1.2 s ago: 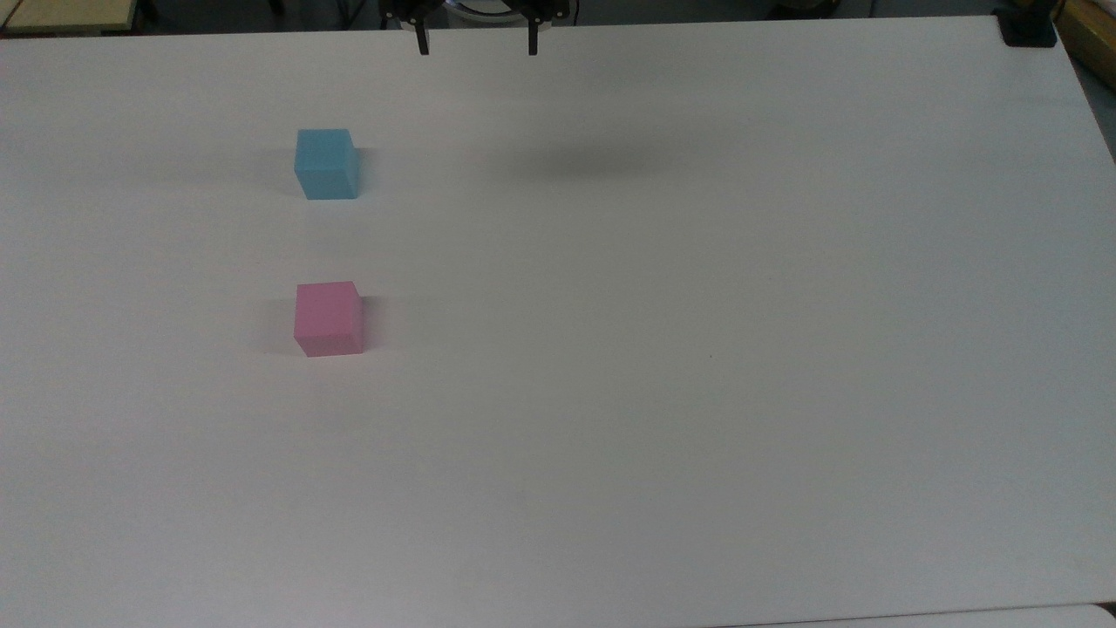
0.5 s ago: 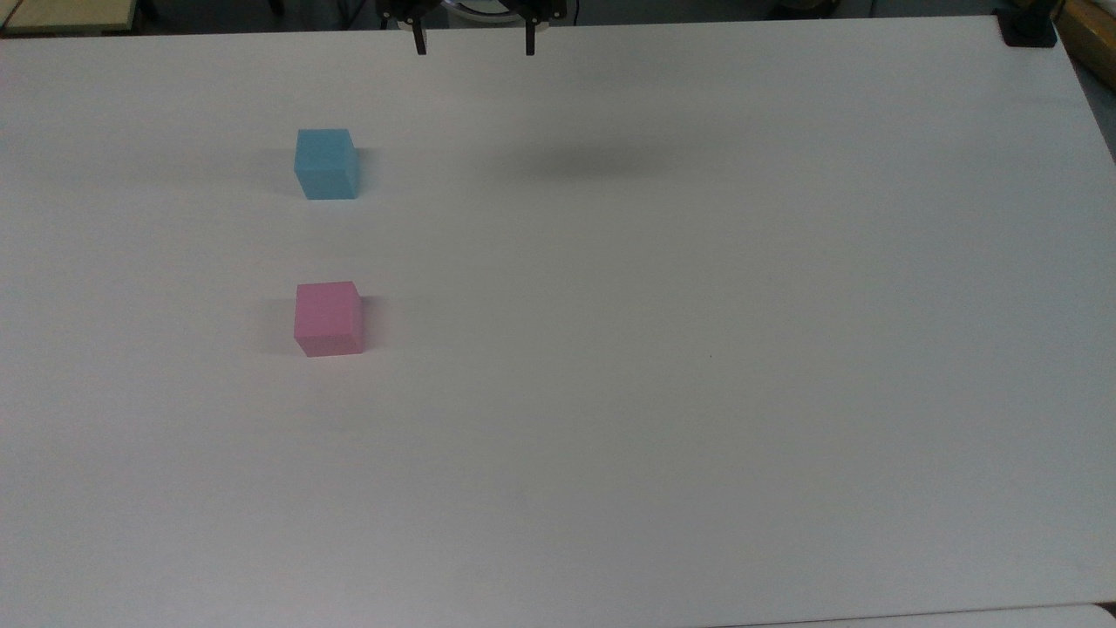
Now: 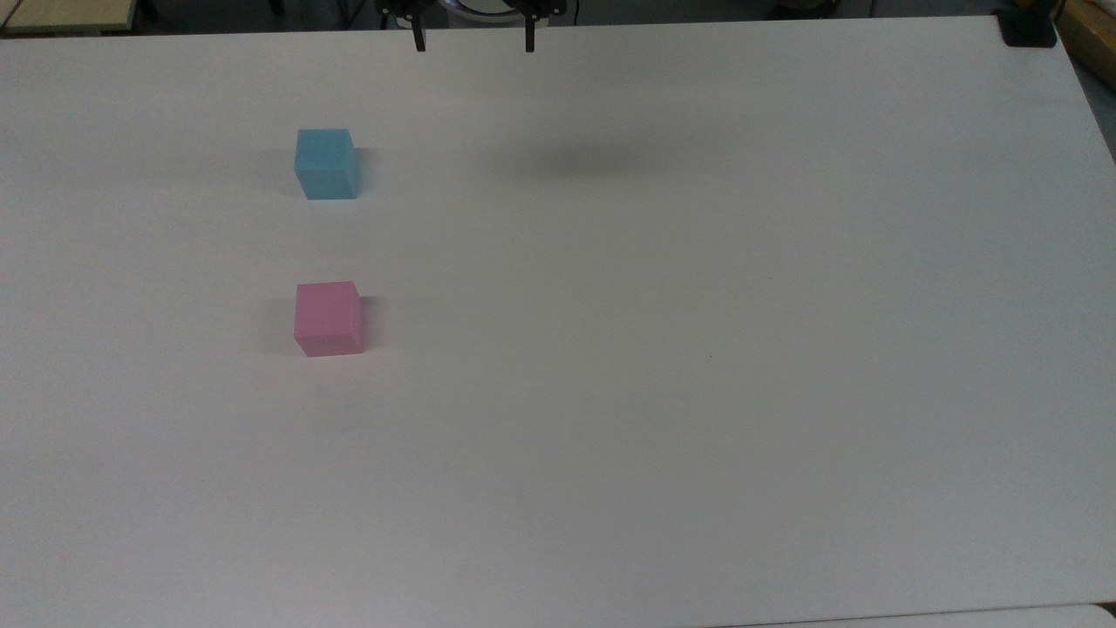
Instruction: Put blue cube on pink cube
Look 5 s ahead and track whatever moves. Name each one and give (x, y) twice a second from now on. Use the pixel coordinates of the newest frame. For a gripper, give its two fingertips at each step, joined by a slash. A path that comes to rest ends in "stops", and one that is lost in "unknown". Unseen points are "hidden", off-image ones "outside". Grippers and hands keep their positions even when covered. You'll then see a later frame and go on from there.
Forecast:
blue cube: (326, 164) (326, 164) (326, 164) (326, 164) (326, 164) (325, 164) (319, 155) (305, 94) (297, 47) (332, 171) (329, 255)
gripper: (425, 45)/(523, 46) outside outside (270, 70)/(352, 76) (296, 139)/(368, 140) (284, 152)/(355, 154) (301, 171)/(346, 173) (284, 96)/(334, 97) (267, 30)/(326, 30) (306, 163)/(366, 161) (307, 268)/(362, 266)

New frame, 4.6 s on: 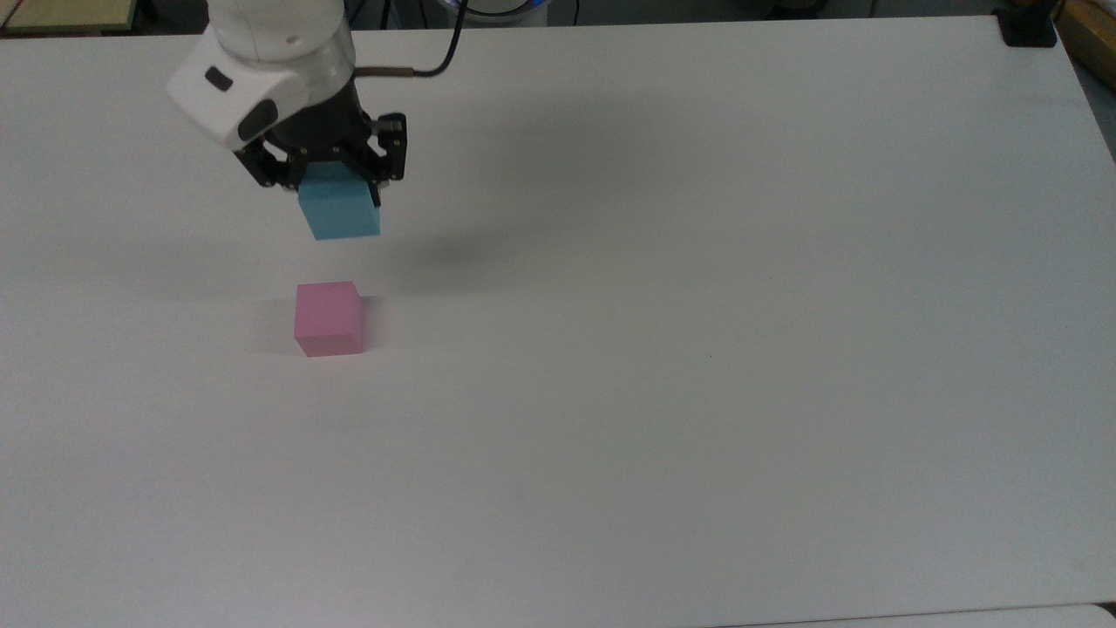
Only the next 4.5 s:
blue cube: (338, 197) (326, 271) (312, 287) (310, 289) (302, 297) stops
gripper: (312, 203)/(371, 200) (303, 279)/(357, 278) (291, 293)/(344, 293) (287, 294)/(339, 294) (270, 299)/(349, 300) (272, 300)/(354, 300) (247, 266)/(334, 267) (240, 159)/(336, 160) (333, 92)/(433, 102) (374, 22)/(476, 32)

